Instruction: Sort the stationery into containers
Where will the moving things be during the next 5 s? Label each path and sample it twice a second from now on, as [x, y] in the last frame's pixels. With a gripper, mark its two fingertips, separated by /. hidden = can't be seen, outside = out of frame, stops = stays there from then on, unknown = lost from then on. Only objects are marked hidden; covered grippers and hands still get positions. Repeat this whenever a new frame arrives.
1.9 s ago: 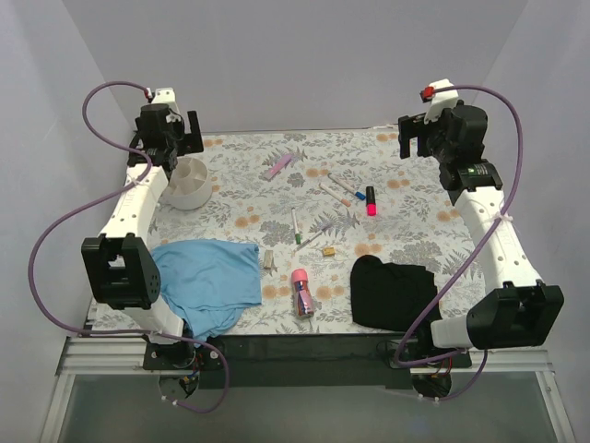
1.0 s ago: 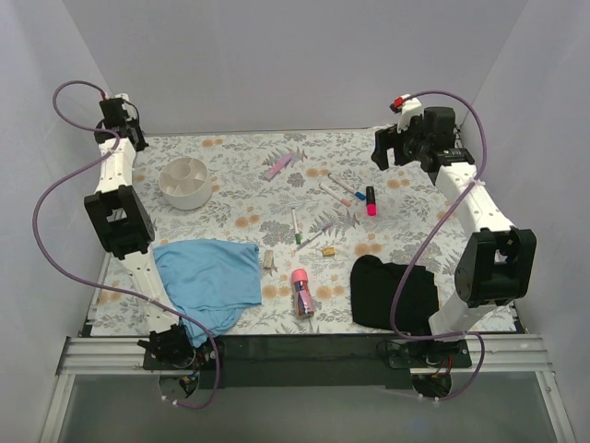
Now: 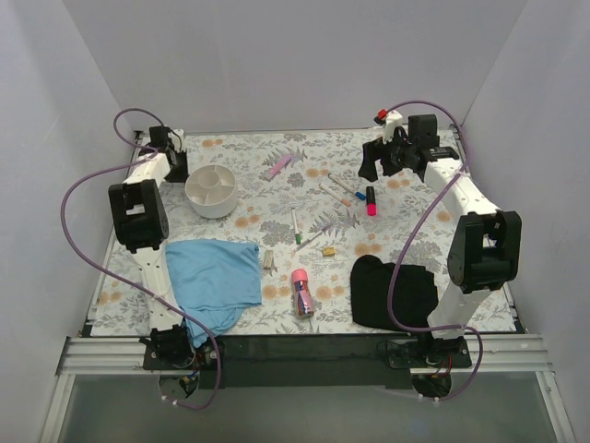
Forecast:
white round divided organizer: [211, 191] [221, 195] [232, 199] [256, 199] stops
lilac highlighter: [278, 166] [278, 166] [278, 166] [278, 166] [278, 166] [278, 166] [278, 166] [278, 166] [280, 166] [282, 157] [255, 105]
robot's left gripper: [186, 181]/[188, 181] [197, 197]/[199, 197] [203, 206]/[205, 206] [228, 205]/[231, 206] [203, 210]/[221, 209] [206, 152]/[223, 154] [259, 146]/[273, 152] [270, 156]/[282, 161] [281, 164]/[287, 168] [282, 153]/[289, 155] [247, 109]/[256, 111]
robot's right gripper: [359, 173]/[380, 162] [356, 182]/[376, 171] [346, 190]/[365, 177] [345, 190]/[364, 177] [334, 194]/[351, 181] [319, 183]/[337, 174] [323, 191]/[341, 182] [329, 193]/[348, 185] [332, 193]/[351, 185] [333, 192]/[352, 185] [340, 185]/[360, 174]

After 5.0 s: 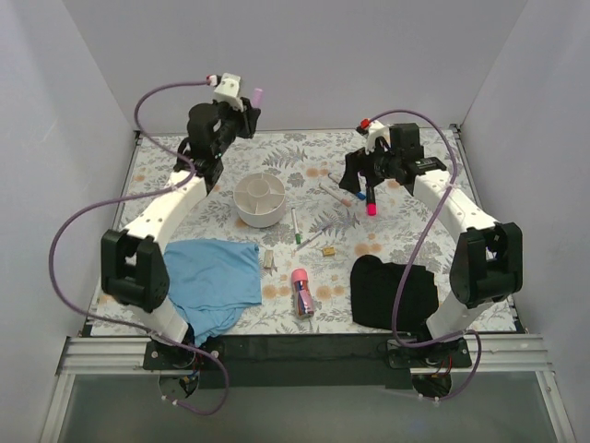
lilac highlighter: [255, 104] [245, 128] [241, 149] [246, 159] [252, 169] [257, 178] [259, 178] [261, 176] stops
black highlighter with pink cap: [371, 200] [371, 200] [371, 200] [371, 200] [371, 200] [371, 200] [371, 200] [371, 200] [371, 200] [372, 200] [382, 203]
robot's left gripper: [251, 108]/[260, 111] [239, 149]/[247, 150] [239, 155]/[247, 155] [243, 162]/[250, 162] [238, 162]/[253, 163] [203, 138]/[206, 138] [223, 216]/[225, 215] [238, 211]/[240, 211] [245, 212]/[247, 211] [243, 216]/[247, 214] [233, 207]/[237, 206]
robot's right gripper: [339, 185]/[359, 174] [334, 198]/[355, 182] [337, 206]/[358, 189] [338, 206]/[359, 188] [337, 206]/[359, 188] [336, 206]/[358, 189] [348, 188]/[352, 186] [368, 202]/[381, 200] [367, 207]/[381, 206] [370, 209]/[379, 208] [384, 214]/[391, 211]

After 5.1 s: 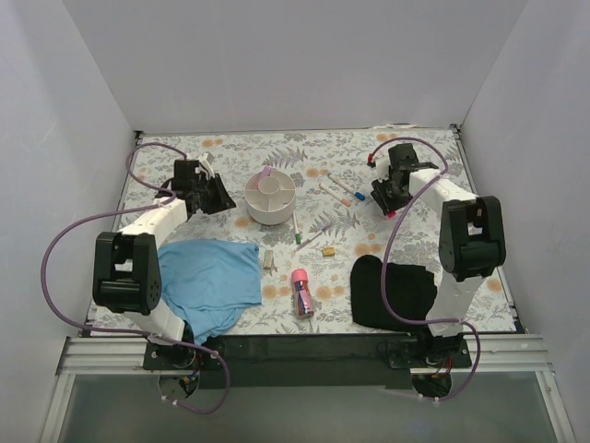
black highlighter with pink cap: [383, 203] [341, 174] [303, 163] [276, 149] [256, 165] [255, 158] [254, 156] [251, 169] [254, 161] [257, 163] [262, 176]
robot's left gripper: [231, 206]/[236, 205] [204, 200]/[216, 197] [193, 209]/[207, 205] [218, 179]/[230, 182] [236, 148]/[243, 154] [251, 160]/[257, 165] [257, 156]/[260, 159] [252, 170]/[256, 172] [256, 159]/[259, 161] [260, 162]/[263, 164] [265, 168]/[270, 172]
robot's right gripper: [386, 212]/[393, 209] [358, 178]/[358, 169] [317, 159]/[312, 153] [287, 145]/[283, 139] [268, 160]/[263, 155] [262, 151]/[257, 147] [265, 151]/[260, 146] [310, 147]/[304, 120] [325, 159]/[330, 129] [333, 159]/[338, 129] [334, 160]/[340, 130]

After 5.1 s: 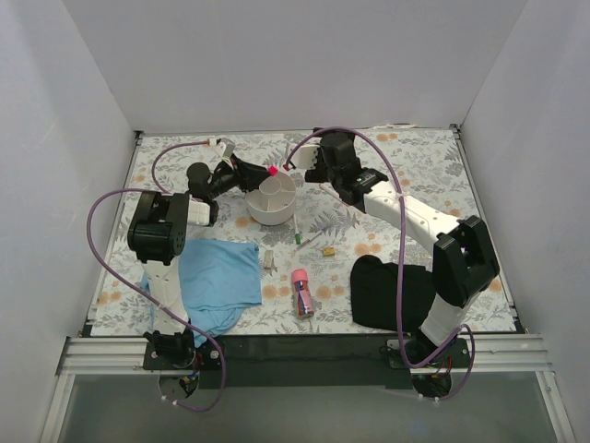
white marker with orange cap: [335, 195] [335, 195] [335, 195] [335, 195] [335, 195] [335, 195] [336, 189] [336, 174] [317, 164] [303, 159] [301, 167]
robot's left gripper: [265, 168]/[270, 172] [252, 157]/[265, 165] [205, 131]/[223, 134] [201, 167]/[219, 167] [197, 166]/[216, 166] [202, 167]/[221, 169] [204, 168]/[224, 170] [198, 177]/[219, 178] [194, 175]/[216, 175] [196, 187]/[218, 186] [196, 187]/[218, 185]
robot's right gripper: [334, 160]/[341, 131] [333, 164]/[343, 134] [345, 173]/[363, 152] [349, 197]/[357, 189] [348, 205]/[352, 200] [344, 207]/[348, 202] [344, 203]/[344, 203] [367, 161]/[367, 161] [335, 153]/[335, 153] [317, 148]/[317, 148] [315, 156]/[315, 156]

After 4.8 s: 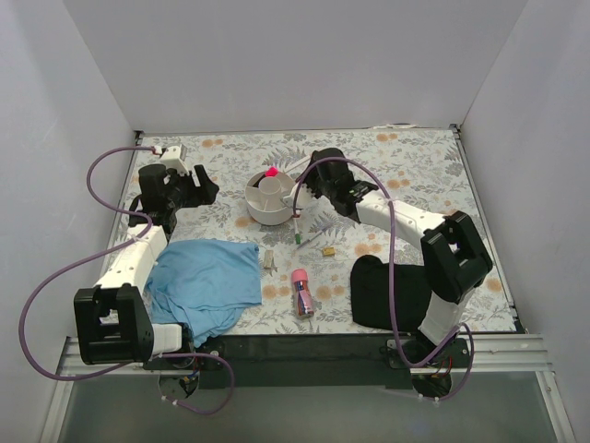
white marker with orange cap: [301, 163] [301, 171] [298, 171] [295, 172] [295, 175] [289, 185] [286, 189] stops
robot's left gripper: [196, 188]/[218, 186] [196, 187]/[218, 185] [197, 192]/[219, 189] [197, 193]/[219, 191] [196, 192]/[218, 189] [196, 190]/[218, 187] [197, 189]/[219, 187] [199, 189]/[221, 186] [223, 204]/[231, 204] [221, 204]/[233, 205] [222, 197]/[234, 198]
robot's right gripper: [315, 154]/[315, 154] [314, 160]/[314, 160] [311, 160]/[310, 160] [310, 165]/[309, 164] [312, 165]/[308, 162] [308, 167]/[301, 160] [323, 149]/[315, 141] [345, 147]/[348, 134] [328, 212]/[331, 208] [355, 193]/[360, 188] [358, 194]/[363, 189]

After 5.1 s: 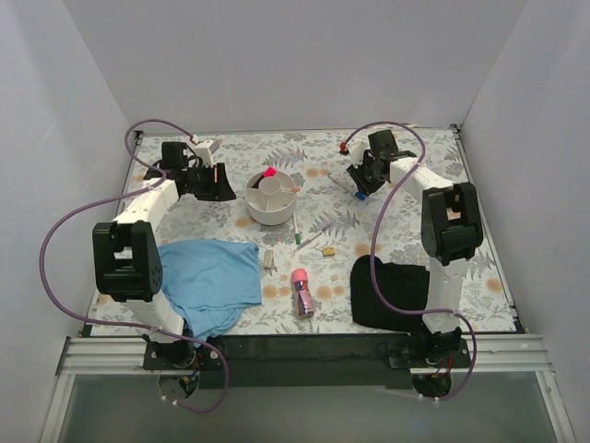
white marker with blue cap: [347, 186] [347, 186] [347, 186] [355, 174] [334, 162] [316, 164] [308, 167] [303, 169] [296, 177] [290, 184] [289, 185]
robot's left gripper: [224, 196]/[236, 197] [228, 196]/[240, 198] [227, 198]/[240, 200] [224, 201]/[237, 203] [210, 201]/[227, 204] [208, 212]/[226, 215] [206, 215]/[225, 217] [202, 216]/[221, 217] [200, 216]/[219, 217] [199, 216]/[219, 216] [211, 218]/[224, 217]
robot's right gripper: [360, 192]/[365, 187] [360, 193]/[365, 188] [358, 196]/[363, 191] [368, 190]/[368, 190] [356, 152]/[356, 152] [327, 158]/[327, 158] [320, 160]/[320, 160] [317, 162]/[315, 161] [315, 167]/[310, 162] [315, 164]/[310, 159] [350, 157]/[347, 151]

